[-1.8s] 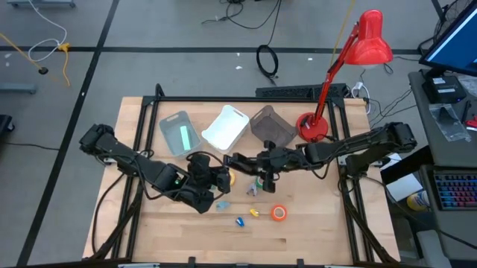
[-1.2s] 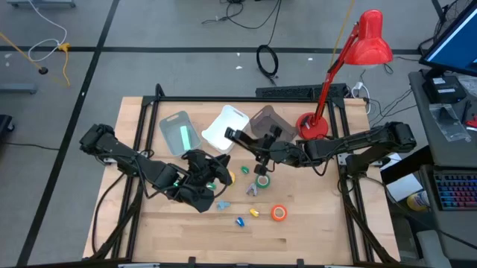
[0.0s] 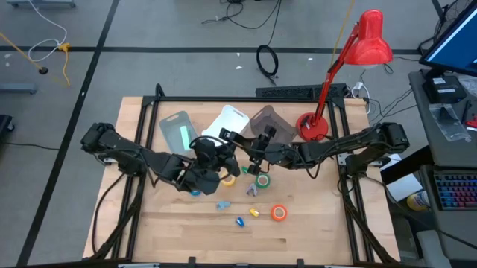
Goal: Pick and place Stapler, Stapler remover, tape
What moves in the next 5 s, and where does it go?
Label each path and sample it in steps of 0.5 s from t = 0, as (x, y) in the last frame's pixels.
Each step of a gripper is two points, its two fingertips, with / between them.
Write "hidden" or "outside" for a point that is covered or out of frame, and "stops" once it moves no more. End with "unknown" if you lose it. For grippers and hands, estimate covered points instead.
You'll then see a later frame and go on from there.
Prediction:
robot's left gripper: (233, 142)/(237, 144) (233, 143)/(237, 144) (225, 154)/(229, 157) (218, 154)/(222, 158) (219, 155)/(223, 158) (216, 154)/(220, 156) (216, 156)/(220, 158) (213, 153)/(221, 157) (216, 150)/(226, 154) (221, 145)/(232, 149) (226, 145)/(231, 148)

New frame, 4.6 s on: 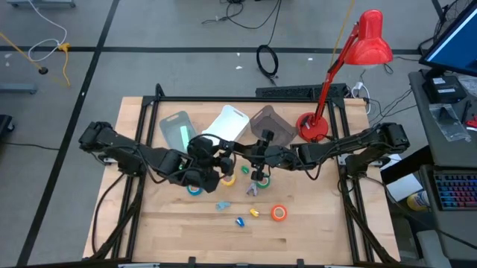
black stapler: (231, 147) (231, 146) (231, 145) (230, 147) hidden (176, 130) (176, 130) (177, 130) (175, 134) stops
robot's left gripper: (222, 144)/(233, 148) (226, 145)/(230, 147) (229, 144)/(231, 145) (222, 144)/(224, 145) (187, 137)/(189, 137) (169, 125)/(171, 124) (162, 119)/(164, 119) (167, 123)/(169, 122) (165, 130)/(167, 130) stops
robot's right gripper: (243, 154)/(245, 147) (242, 154)/(244, 147) (241, 154)/(243, 147) (240, 158)/(244, 144) (249, 156)/(251, 144) (250, 149)/(254, 137) (260, 146)/(262, 135) (263, 140)/(265, 129) (261, 129)/(264, 118) (277, 126)/(282, 114) (281, 127)/(286, 115)

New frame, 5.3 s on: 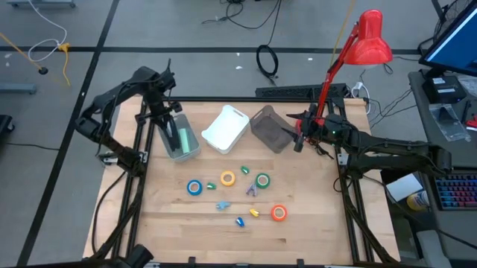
robot's left gripper: (163, 130)/(165, 130) (165, 133)/(167, 133) (167, 133)/(168, 132) (164, 134)/(171, 132) (167, 115)/(173, 114) (193, 128)/(197, 129) (222, 138)/(225, 140) (217, 139)/(221, 141) (217, 137)/(220, 140) (207, 149)/(210, 151) (197, 159)/(200, 161)
robot's right gripper: (281, 128)/(286, 116) (282, 126)/(287, 114) (282, 125)/(287, 114) (282, 125)/(287, 114) (282, 125)/(287, 113) (282, 124)/(287, 112) (284, 120)/(290, 109) (295, 134)/(299, 122) (307, 143)/(310, 132) (309, 145)/(312, 134) (304, 145)/(306, 135)

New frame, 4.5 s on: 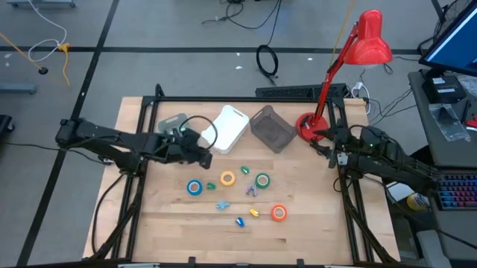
robot's left gripper: (207, 149)/(210, 151) (197, 159)/(200, 161) (187, 172)/(189, 175) (205, 180)/(206, 184) (213, 185)/(214, 189) (214, 183)/(215, 187) (214, 182)/(215, 186) (215, 180)/(215, 191) (213, 183)/(212, 192) (212, 185)/(211, 190) (213, 176)/(213, 179)

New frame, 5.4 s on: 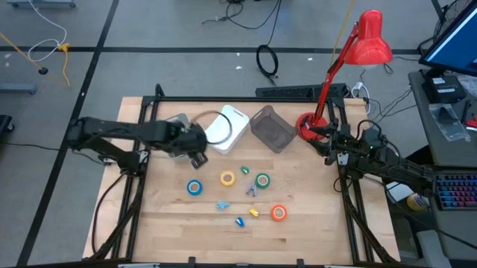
robot's left gripper: (197, 142)/(199, 145) (172, 120)/(175, 122) (172, 123)/(174, 125) (176, 121)/(178, 123) (180, 122)/(182, 124) (182, 121)/(185, 124) (181, 120)/(185, 125) (178, 115)/(184, 121) (192, 124)/(198, 130) (204, 154)/(209, 161) (221, 170)/(227, 177)

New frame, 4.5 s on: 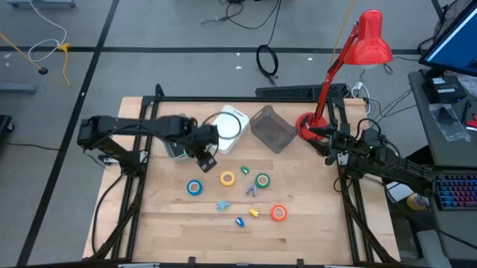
robot's left gripper: (204, 154)/(209, 161) (221, 170)/(227, 177) (213, 163)/(219, 171) (199, 158)/(203, 165) (188, 156)/(191, 163) (184, 155)/(187, 162) stops
robot's right gripper: (307, 140)/(308, 130) (307, 142)/(308, 132) (306, 145)/(302, 134) (284, 156)/(280, 145) (258, 162)/(257, 150) (247, 170)/(248, 159) (246, 172)/(249, 163) (242, 171)/(246, 162) (244, 166)/(247, 156) (242, 166)/(247, 157) (243, 170)/(248, 161)

